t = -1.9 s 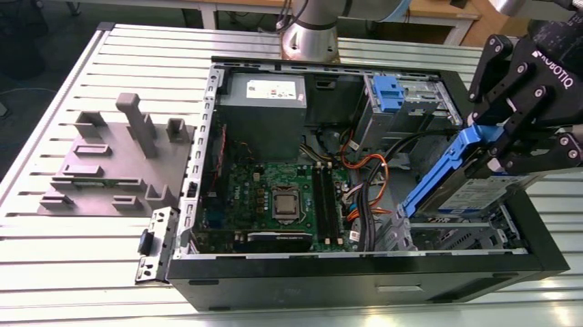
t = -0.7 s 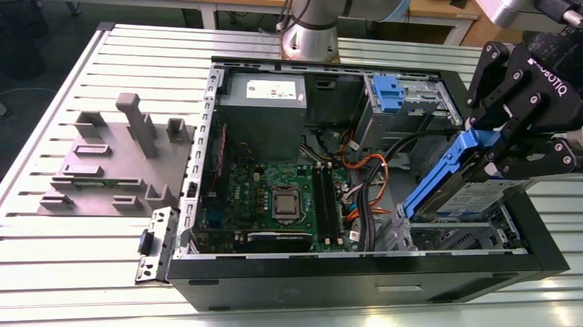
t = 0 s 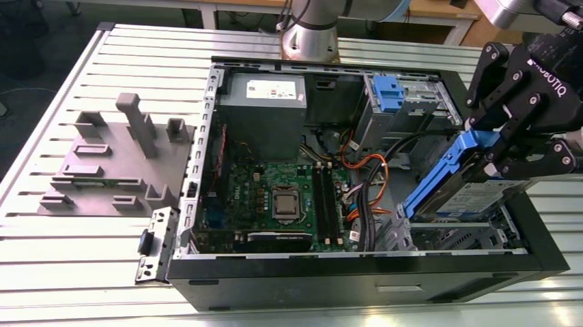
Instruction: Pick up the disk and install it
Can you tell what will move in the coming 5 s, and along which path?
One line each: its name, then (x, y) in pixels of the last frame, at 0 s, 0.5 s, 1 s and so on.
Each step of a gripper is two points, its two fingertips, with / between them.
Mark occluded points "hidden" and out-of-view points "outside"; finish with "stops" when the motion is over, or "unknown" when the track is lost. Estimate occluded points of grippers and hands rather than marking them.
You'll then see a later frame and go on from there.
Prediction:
hard disk in blue caddy: (464, 181) (460, 186) (450, 200) (434, 219) stops
gripper: (461, 153)/(470, 175) (461, 153)/(470, 175) (459, 149)/(472, 179) (455, 152)/(469, 185) (451, 157)/(464, 190) (448, 166)/(459, 192) (447, 178)/(451, 189) (445, 187)/(446, 188) (442, 192)/(442, 192) (438, 196)/(438, 196) (437, 197)/(437, 198)

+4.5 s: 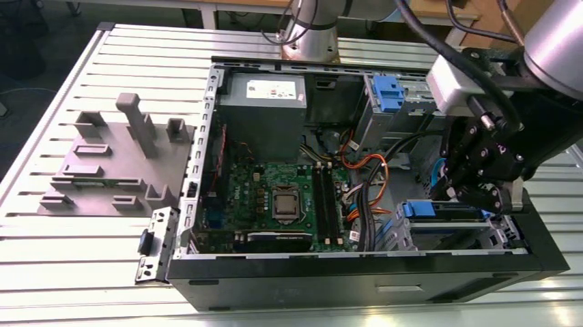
gripper: (438, 196)/(438, 196) (437, 197)/(437, 198) (436, 198)/(436, 199) (436, 198)/(436, 199) (440, 198)/(440, 199) (450, 197)/(450, 198) (462, 196)/(462, 196) (473, 194)/(473, 194) stops

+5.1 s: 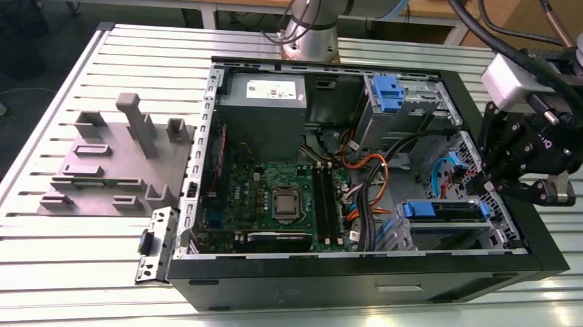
gripper: (474, 190)/(474, 190) (474, 183)/(474, 183) (475, 176)/(475, 177) (479, 174)/(479, 174) (480, 171)/(481, 171) (479, 172)/(480, 172) (479, 170)/(479, 170) (478, 165)/(478, 165) (482, 166)/(483, 167) (486, 171)/(486, 171) (487, 172)/(487, 173)

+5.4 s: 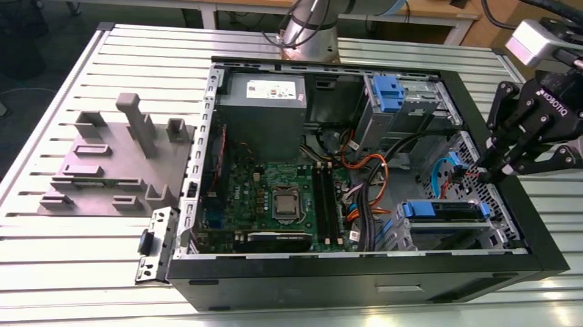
gripper: (485, 168)/(491, 178) (485, 165)/(494, 181) (484, 167)/(494, 182) (482, 167)/(492, 183) (481, 170)/(491, 185) (483, 175)/(487, 181) (484, 176)/(486, 180) (480, 175)/(483, 180) (478, 177)/(481, 181) (478, 180)/(481, 185) (473, 181)/(476, 185)

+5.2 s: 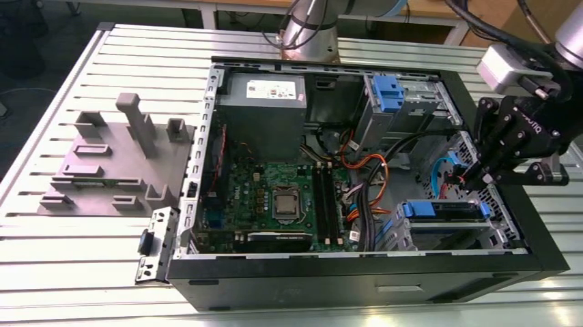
gripper: (471, 182)/(474, 187) (470, 187)/(473, 192) (468, 192)/(471, 197) (466, 191)/(468, 197) (465, 191)/(467, 196) (465, 192)/(467, 198) (465, 196)/(467, 201) (463, 197)/(466, 202) stops

